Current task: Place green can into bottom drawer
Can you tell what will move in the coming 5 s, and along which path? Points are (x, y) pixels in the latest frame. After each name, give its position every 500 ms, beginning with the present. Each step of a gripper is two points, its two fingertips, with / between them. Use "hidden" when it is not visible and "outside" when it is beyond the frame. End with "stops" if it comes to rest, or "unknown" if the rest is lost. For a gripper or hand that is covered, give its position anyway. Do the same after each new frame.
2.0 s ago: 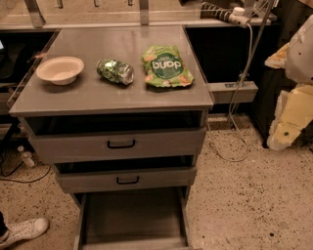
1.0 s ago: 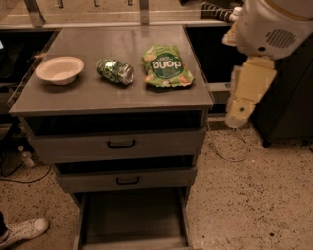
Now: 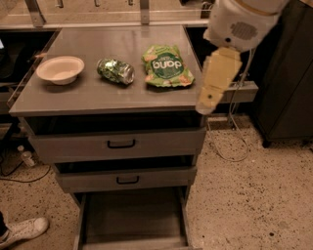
robot gripper: (203, 111)/(204, 36) (185, 99)/(191, 29) (166, 87)/(179, 22) (146, 71)/(161, 15) (137, 65)/(154, 12) (129, 64)/(147, 14) (112, 65)/(133, 23) (105, 69)/(129, 31) (101, 72)/(128, 36) (96, 76)/(127, 44) (92, 80)/(127, 52)

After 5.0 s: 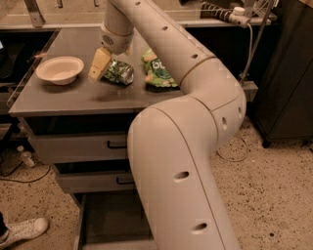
green soda can: (115, 72) (115, 72) (114, 73) (113, 74) (114, 74) (118, 75) (125, 81) (124, 85) (124, 90) (127, 99) (135, 119)
robot gripper: (92, 80)/(127, 52) (93, 83)/(124, 57) (100, 83)/(117, 64) (103, 83)/(115, 66) (104, 82)/(116, 66) (107, 84)/(120, 68) (114, 89)/(129, 73) (113, 94)/(128, 78) (113, 99)/(128, 82) (114, 107)/(132, 90) (117, 127)/(142, 110)

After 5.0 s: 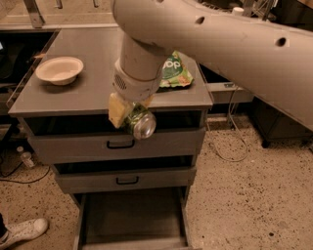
green soda can: (135, 119) (136, 129) (137, 139) (137, 189) (139, 210) (141, 220) (143, 236) (142, 237) (141, 235) (141, 232) (141, 232)
robot gripper: (117, 127)/(142, 110) (117, 136)/(143, 120) (117, 145)/(145, 129) (118, 191)/(144, 179) (121, 210)/(145, 199) (124, 218)/(146, 209) (130, 233)/(148, 227) (129, 234)/(147, 227) (129, 233)/(146, 226) (130, 230)/(145, 224) (131, 229)/(144, 223)

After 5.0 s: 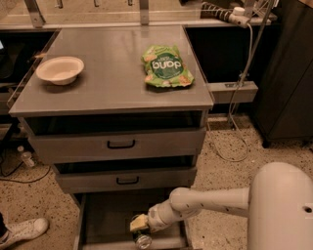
green soda can: (141, 232) (140, 228) (139, 229) (139, 226) (137, 226) (135, 227) (133, 230) (133, 231) (132, 233) stops
robot gripper: (131, 229)/(144, 223) (131, 224)/(142, 220) (130, 225)/(141, 220) (131, 221)/(140, 218) (129, 221)/(137, 218) (127, 222)/(135, 219) (125, 225)/(133, 222) (124, 226)/(132, 224) (124, 228)/(131, 225) (124, 228)/(131, 225) (121, 224)/(131, 227)

